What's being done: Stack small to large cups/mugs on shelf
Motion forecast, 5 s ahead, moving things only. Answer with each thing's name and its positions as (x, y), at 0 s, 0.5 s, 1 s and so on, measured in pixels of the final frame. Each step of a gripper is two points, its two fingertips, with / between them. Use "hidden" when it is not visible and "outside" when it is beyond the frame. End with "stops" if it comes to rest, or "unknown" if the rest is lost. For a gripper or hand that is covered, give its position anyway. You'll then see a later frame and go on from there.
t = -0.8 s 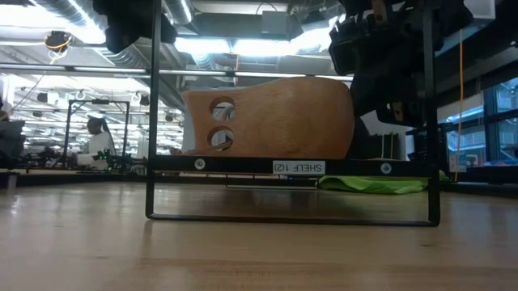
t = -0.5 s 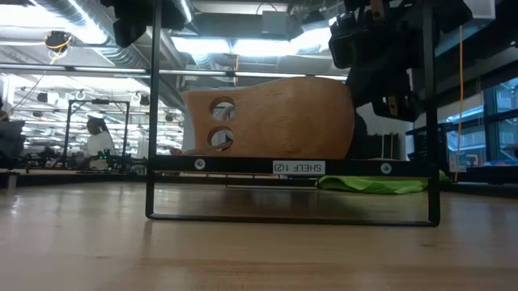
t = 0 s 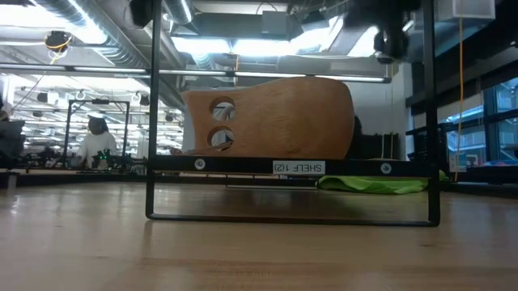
robot's left gripper: outside outside outside outside outside outside outside outside (138, 6)/(135, 1) (140, 21)/(138, 17) (139, 21)/(137, 16)
robot's right gripper: (346, 22)/(347, 26) outside outside outside outside outside outside outside (397, 4)/(394, 9) (396, 6)/(393, 10) (414, 1)/(411, 5)

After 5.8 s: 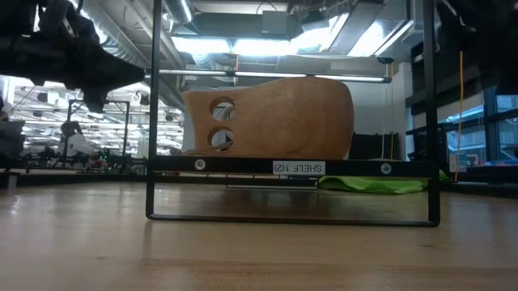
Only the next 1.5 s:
robot's left gripper: (144, 75)/(143, 72) (139, 104)/(139, 102) stops
robot's right gripper: outside (406, 59)/(403, 62) stops

